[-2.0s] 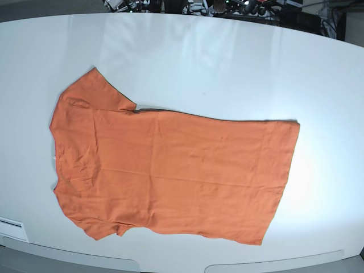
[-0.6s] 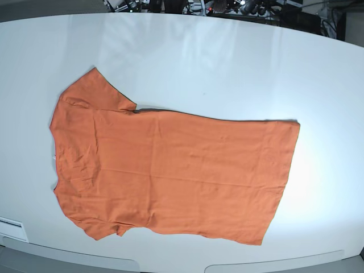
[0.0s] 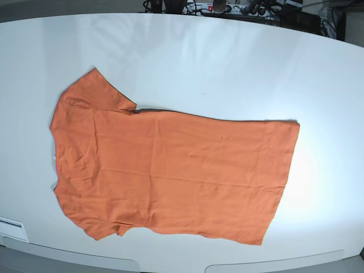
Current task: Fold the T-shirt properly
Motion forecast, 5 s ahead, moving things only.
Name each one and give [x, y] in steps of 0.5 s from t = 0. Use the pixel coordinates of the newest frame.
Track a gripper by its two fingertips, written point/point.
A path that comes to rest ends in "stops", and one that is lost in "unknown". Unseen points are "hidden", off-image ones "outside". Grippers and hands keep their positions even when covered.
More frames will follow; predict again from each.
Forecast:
orange T-shirt: [165, 168] [165, 168] [165, 168] [165, 168] [165, 168] [165, 168] [165, 169] [165, 163] [153, 135] [153, 114] [152, 118]
robot's left gripper: outside [255, 7]/[255, 7] [283, 74]/[283, 74] [288, 124]/[284, 105] [279, 133]/[278, 116] [279, 122]/[279, 121] [279, 122]/[279, 121] [279, 121]/[279, 120] [273, 96]/[273, 95] [275, 67]/[275, 66] [268, 87]/[268, 86]
robot's right gripper: outside outside [91, 47]/[91, 48] [104, 61]/[104, 62] [105, 61]/[104, 62] [113, 59]/[99, 70] [104, 67]/[92, 77] [89, 77]/[88, 78] [50, 56]/[49, 57] [57, 25]/[56, 26] [59, 50]/[58, 51]

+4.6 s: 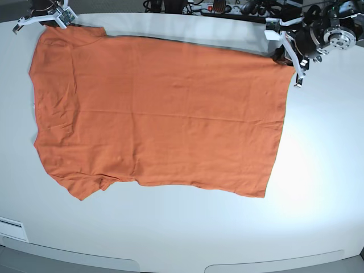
orange T-shirt: [153, 110] [151, 120] [150, 127] [150, 129] [150, 132] [150, 133] [150, 133] [150, 133] [149, 131] [148, 116] [149, 87]
robot's left gripper: [274, 65]/[274, 64] [266, 95]/[266, 94] [269, 115]/[269, 114] [266, 126]/[266, 125] [263, 135]/[263, 134] [261, 140]/[261, 139] [257, 143]/[257, 142] [273, 155]/[273, 155] [247, 134]/[246, 134] [239, 93]/[239, 93] [243, 64]/[243, 64]
robot's right gripper: [57, 24]/[55, 25] [59, 57]/[57, 58] [57, 72]/[56, 73] [55, 84]/[54, 85] [59, 93]/[57, 94] [58, 101]/[57, 102] [57, 108]/[54, 110] [48, 107]/[48, 107] [67, 89]/[66, 90] [62, 64]/[62, 64] [57, 33]/[56, 34]

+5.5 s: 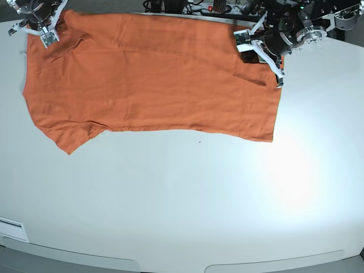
robot's left gripper: [244, 66]/[244, 66] [260, 107]/[260, 107] [307, 162]/[307, 162] [302, 152]/[287, 150] [284, 138]/[271, 136] [265, 141]/[253, 137] [259, 134]/[259, 134] [266, 145]/[266, 144] [265, 135]/[264, 135] [264, 129]/[263, 129] [264, 129]/[263, 129]
robot's right gripper: [57, 27]/[56, 27] [31, 60]/[30, 61] [29, 62]/[28, 62] [30, 62]/[29, 62] [32, 68]/[31, 68] [33, 68]/[32, 68] [33, 68]/[32, 68] [43, 79]/[42, 79] [60, 131]/[44, 134] [67, 163]/[57, 160] [91, 147]/[83, 146]

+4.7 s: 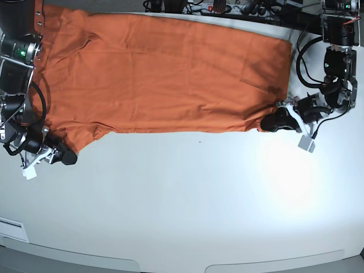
orange T-shirt: [154, 76] [154, 76] [154, 76] [154, 76] [154, 76] [154, 76] [154, 76] [153, 74] [153, 65] [155, 58] [156, 56]
robot's left gripper: [264, 129]/[263, 129] [264, 129]/[263, 129] [264, 129]/[263, 129] [264, 129]/[263, 129] [264, 129]/[263, 129] [264, 129]/[263, 129] [264, 138]/[263, 137] [257, 130]/[256, 129] [265, 110]/[265, 109] [271, 87]/[270, 86] [277, 83]/[276, 82]
robot's right gripper: [78, 157]/[70, 153] [89, 143]/[88, 143] [75, 153]/[71, 153] [71, 154]/[62, 153] [66, 148]/[58, 146] [61, 150]/[61, 150] [64, 154]/[64, 155] [60, 128]/[60, 129] [40, 102]/[39, 102] [49, 92]/[48, 93] [51, 84]/[51, 85]

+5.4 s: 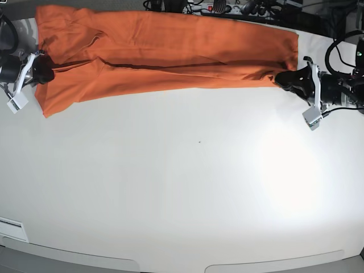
orange T-shirt: [158, 55] [158, 53] [157, 52] [157, 53] [157, 53] [155, 59] [152, 78] [149, 95] stops
robot's left gripper: [278, 83]/[278, 83] [274, 73]/[274, 72] [283, 68]/[277, 54] [274, 67]/[274, 67] [267, 58]/[267, 57] [257, 58]/[257, 57] [261, 86]/[260, 85] [253, 106]/[252, 105] [303, 129]/[290, 121] [298, 108]/[287, 107] [273, 110]/[264, 110]
robot's right gripper: [55, 80]/[54, 80] [54, 79]/[54, 80] [62, 78]/[53, 85] [62, 85]/[61, 86] [71, 77]/[71, 77] [69, 74]/[68, 75] [60, 101]/[59, 101] [49, 116]/[48, 116] [51, 111]/[50, 111] stops

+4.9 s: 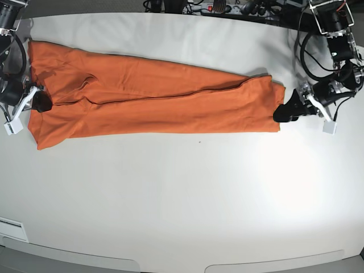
orange T-shirt: [149, 96] [149, 96] [144, 96] [138, 95] [132, 94] [119, 94] [109, 93] [106, 93] [106, 93] [108, 93] [111, 94]
robot's left gripper: [280, 111]/[271, 112] [267, 108]/[258, 108] [252, 100]/[251, 99] [249, 104]/[248, 103] [234, 109]/[234, 107] [190, 111]/[188, 110] [157, 111]/[156, 110] [147, 116]/[141, 105] [161, 106]/[160, 106] [164, 102]/[164, 102] [176, 112]/[176, 112]
robot's right gripper: [51, 111]/[50, 111] [51, 111]/[50, 111] [51, 111]/[51, 111] [49, 104]/[48, 105] [50, 100]/[49, 100] [50, 100]/[49, 100] [50, 100]/[50, 100] [53, 98]/[52, 98] [52, 98]/[52, 99] [46, 123]/[36, 125] [34, 108]/[24, 107]

